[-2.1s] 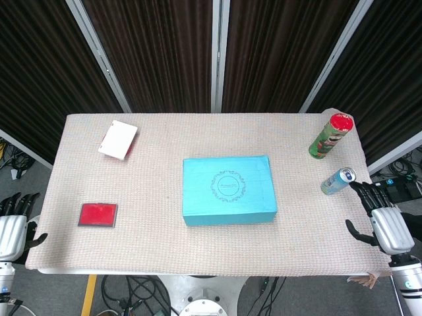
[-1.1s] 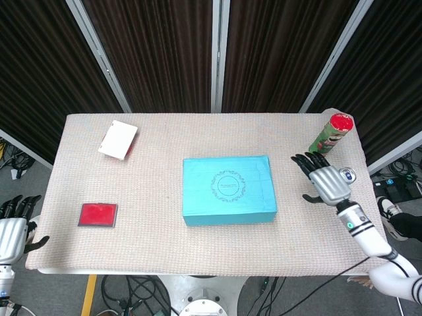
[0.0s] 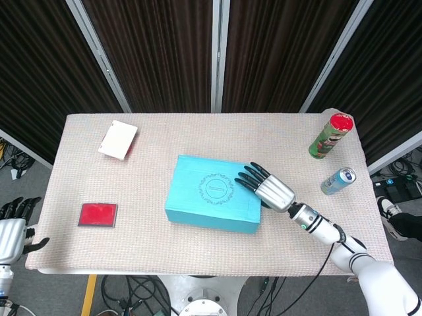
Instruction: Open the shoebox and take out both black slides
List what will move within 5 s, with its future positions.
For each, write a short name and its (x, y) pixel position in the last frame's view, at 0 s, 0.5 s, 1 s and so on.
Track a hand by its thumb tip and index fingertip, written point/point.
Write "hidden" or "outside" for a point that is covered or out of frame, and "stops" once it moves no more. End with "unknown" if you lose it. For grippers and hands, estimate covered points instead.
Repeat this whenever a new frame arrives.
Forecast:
turquoise shoebox: (215, 194) (205, 193) (202, 190) (209, 170) stops
left robot hand: (49, 238)/(41, 197) (47, 240)/(40, 198) (48, 240)/(40, 198) (47, 240)/(39, 199) (46, 240)/(38, 199) (48, 241)/(40, 200) (47, 244)/(38, 204) (47, 245)/(38, 204) (49, 244)/(39, 204) stops
right robot hand: (260, 203)/(235, 179) (252, 201)/(233, 184) (252, 197)/(239, 175) (255, 163)/(262, 151) (273, 135)/(297, 115) (251, 171)/(254, 130) (234, 206)/(224, 163) (230, 207)/(220, 166) (229, 207)/(220, 166) (229, 211)/(219, 170) (229, 214)/(218, 173)

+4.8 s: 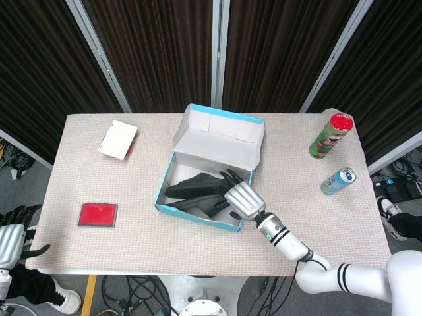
black slide sandal: (208, 203) (206, 205) (201, 190) (222, 169) (285, 167) (296, 173) (294, 172) stops
black slide sandal: (203, 186) (204, 188) (200, 180) (201, 181) (201, 181) (201, 181) (201, 181) (201, 181) (201, 181) (203, 179) (193, 171)
left robot hand: (50, 246)/(42, 205) (50, 246)/(42, 206) (50, 246)/(42, 206) (53, 239)/(46, 199) (59, 233)/(55, 192) (75, 220)/(75, 179) (129, 201)/(140, 165) (171, 191)/(191, 158) (186, 192)/(209, 163) (188, 190)/(204, 165) (173, 181)/(191, 156)
right robot hand: (230, 213)/(220, 172) (227, 214)/(216, 174) (220, 196)/(212, 172) (245, 182)/(242, 159) (311, 188)/(304, 161) (322, 193)/(320, 156) (320, 181)/(329, 139) (317, 175)/(333, 131) (319, 178)/(334, 134) (323, 178)/(339, 135) (324, 178)/(339, 136)

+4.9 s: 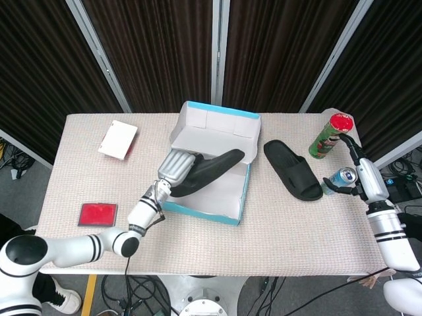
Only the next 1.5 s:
black slide sandal: (204, 173) (152, 160) (129, 171) (131, 175)
left robot hand: (184, 182)/(202, 158) (131, 175)/(145, 146) (108, 185)/(122, 157) (108, 193)/(110, 158)
right robot hand: (324, 178)/(339, 135) (323, 181)/(337, 138) (327, 184)/(341, 140) (335, 193)/(350, 149)

